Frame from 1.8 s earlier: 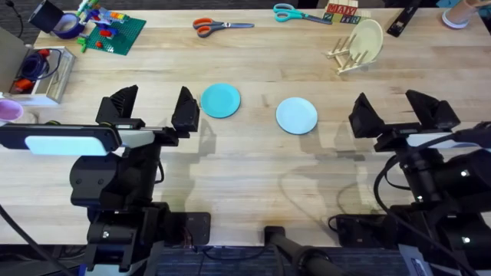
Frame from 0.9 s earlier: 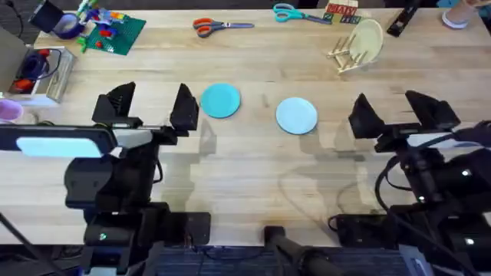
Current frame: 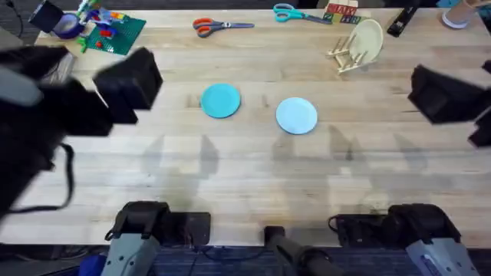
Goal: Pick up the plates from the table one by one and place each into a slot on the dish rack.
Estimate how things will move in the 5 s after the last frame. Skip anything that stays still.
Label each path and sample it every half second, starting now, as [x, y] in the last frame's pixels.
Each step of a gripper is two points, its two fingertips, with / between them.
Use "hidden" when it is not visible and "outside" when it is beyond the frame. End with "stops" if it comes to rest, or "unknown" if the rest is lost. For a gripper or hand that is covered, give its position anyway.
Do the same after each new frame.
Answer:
robot's left gripper: [64, 45]/[136, 46] [64, 20]/[136, 17] [90, 27]/[152, 24] [127, 30]/[127, 30] [172, 43]/[172, 43] [217, 71]/[217, 71] [258, 86]/[258, 86] [279, 103]/[279, 103] [286, 108]/[286, 108] stops
robot's right gripper: [424, 68]/[488, 64] [417, 41]/[478, 39] [399, 57]/[453, 56] stops

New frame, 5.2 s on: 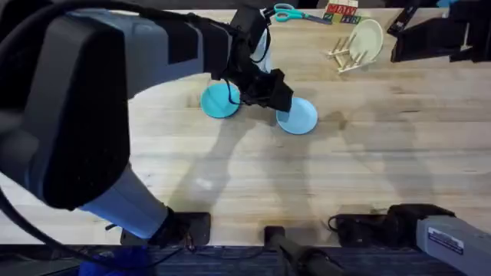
robot's right gripper: [399, 57]/[454, 56] [399, 57]/[454, 56] [399, 57]/[454, 56] [392, 55]/[442, 58] [353, 72]/[388, 85] [329, 103]/[356, 122] [321, 101]/[344, 120] [309, 106]/[329, 122] [306, 104]/[324, 116] [312, 111]/[313, 111] [312, 112]/[312, 112]

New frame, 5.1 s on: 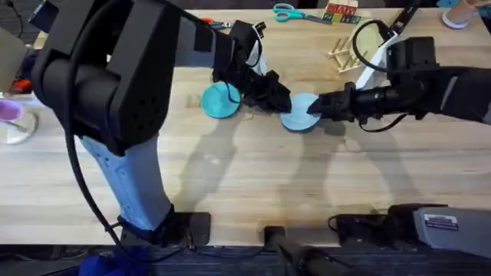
light blue plate: [301, 112] [303, 105] [310, 93] [342, 67] [394, 34] [398, 34] [403, 33] [404, 27] [401, 17] [395, 15] [388, 15]
robot's left gripper: [288, 109]/[288, 109] [274, 92]/[274, 92] [229, 86]/[229, 86] [214, 86]/[214, 86] [213, 87]/[213, 87] [192, 82]/[233, 93] [178, 109]/[221, 122] [163, 133]/[207, 147] stops
robot's right gripper: [312, 112]/[312, 112] [310, 113]/[310, 113] [322, 93]/[322, 93] [356, 67]/[356, 67] [408, 32]/[408, 32] [417, 34]/[417, 34] [418, 33]/[418, 33] [422, 21]/[422, 21] [412, 13]/[412, 13] [405, 12]/[405, 12] [398, 13]/[398, 13]

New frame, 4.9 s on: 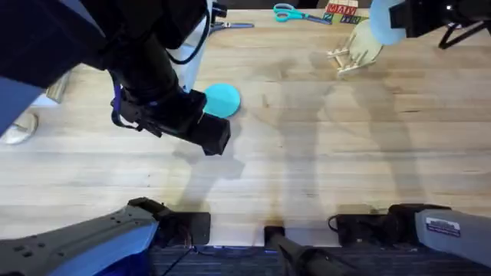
light blue plate: [390, 15] [384, 19] [377, 22] [374, 26] [370, 32] [366, 37] [364, 41] [364, 41] [363, 42] [360, 43] [358, 44]
robot's right gripper: [400, 13]/[400, 13] [393, 17]/[393, 17] [388, 20]/[388, 20] [385, 23]/[385, 23] [381, 27]/[381, 27] [377, 33]/[377, 33] [373, 38]/[373, 38] [373, 37]/[374, 36] stops

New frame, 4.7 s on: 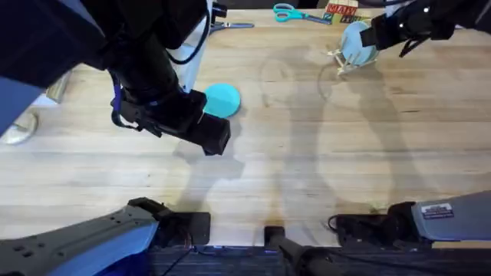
robot's left gripper: [163, 133]/[207, 147] [163, 133]/[207, 147] [163, 133]/[207, 147] [163, 133]/[207, 147] [163, 133]/[207, 147] [176, 115]/[218, 128] [230, 99]/[233, 99] [235, 93]/[235, 93] [214, 92]/[214, 92] [201, 87]/[201, 87] [210, 91]/[210, 91]
robot's right gripper: [370, 38]/[375, 36] [370, 36]/[375, 34] [385, 18]/[399, 13] [378, 12]/[421, 1] [353, 16]/[387, 12] [347, 30]/[378, 30] stops

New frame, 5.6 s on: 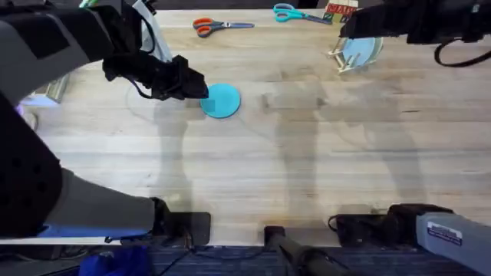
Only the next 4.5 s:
teal plate: [220, 100] [220, 100] [220, 100] [224, 96] [229, 91] stops
robot's left gripper: [205, 93]/[205, 93] [204, 91]/[204, 91] [205, 92]/[205, 92] [208, 97]/[208, 97] [217, 93]/[217, 93] stops
robot's right gripper: [345, 32]/[377, 33] [345, 32]/[377, 33] [345, 32]/[377, 33] [345, 32]/[377, 33] [345, 32]/[377, 33] [344, 31]/[375, 33] [309, 45]/[330, 55] [266, 61]/[288, 71] [242, 70]/[263, 79] [229, 75]/[250, 87]

